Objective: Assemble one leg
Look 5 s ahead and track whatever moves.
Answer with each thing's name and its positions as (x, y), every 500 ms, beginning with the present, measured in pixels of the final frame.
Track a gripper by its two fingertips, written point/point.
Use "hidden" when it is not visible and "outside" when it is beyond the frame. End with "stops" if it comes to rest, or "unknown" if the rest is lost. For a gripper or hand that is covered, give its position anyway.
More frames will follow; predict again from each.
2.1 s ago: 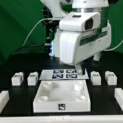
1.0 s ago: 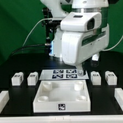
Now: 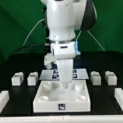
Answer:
white square tabletop: (62, 96) (62, 95) (62, 95) (65, 96) (75, 101) (90, 103) (96, 103) stops
gripper: (66, 88)/(65, 80) (64, 89)/(64, 83) (64, 86)/(64, 85) (64, 86)/(64, 85) (74, 91)/(74, 90) (88, 94)/(88, 93) (91, 94)/(91, 93) (91, 96)/(90, 92) (91, 99)/(89, 89) (91, 99)/(89, 89) (94, 84)/(98, 76)

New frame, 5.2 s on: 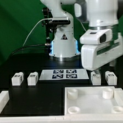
white table leg: (111, 78) (111, 78) (111, 78) (111, 78) (111, 78) (111, 78) (112, 78) (113, 78) (113, 78) (110, 71) (106, 58)
gripper: (100, 78)/(109, 72) (103, 77)/(120, 72) (110, 76)/outside (106, 73)/outside (105, 73)/(122, 72) (106, 76)/outside (106, 78)/(122, 77) (110, 78)/(118, 78) (110, 78)/(118, 78) (108, 74)/(116, 73) (99, 50)/(108, 49)

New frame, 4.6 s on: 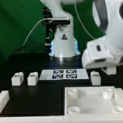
white table leg: (109, 68) (105, 55) (105, 52) (108, 56) (110, 62) (115, 75) (118, 87) (119, 94) (120, 95) (120, 93) (118, 93)
gripper: (106, 69)/(114, 67) (101, 47)/(110, 45) (93, 52)/(103, 51) (104, 52)/(115, 51) (108, 58)/(120, 56) (111, 73)/(122, 71) (112, 82)/outside (112, 90)/outside (115, 91)/outside (114, 88)/outside (112, 89)/outside

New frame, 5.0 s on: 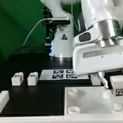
white table leg: (118, 93) (117, 96) (117, 97) (118, 97) (118, 97) (118, 97) (118, 97) (118, 97) (117, 97) (116, 97) (116, 98)
gripper: (112, 89)/outside (112, 93)/outside (112, 94)/outside (107, 95)/outside (105, 96)/outside (102, 92)/outside (105, 93)/outside (105, 94)/outside (111, 93)/outside (110, 91)/(122, 91) (108, 91)/(116, 93)

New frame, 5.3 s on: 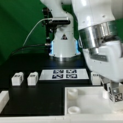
white table leg: (116, 98) (118, 99) (118, 99) (118, 99) (118, 99) (118, 99) (119, 100) stops
gripper: (109, 90)/(114, 93) (118, 89)/(118, 94) (110, 91)/(122, 98) (107, 92)/outside (111, 91)/outside (117, 90)/outside outside (113, 91)/outside (108, 93)/outside (112, 96)/outside (113, 96)/outside

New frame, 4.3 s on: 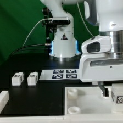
gripper: (109, 96)/outside (113, 96)/outside (117, 95)/outside outside (110, 92)/outside (105, 94)/outside (111, 97)/outside (113, 95)/outside (118, 94)/(121, 99) (118, 92)/(122, 100) (120, 88)/outside

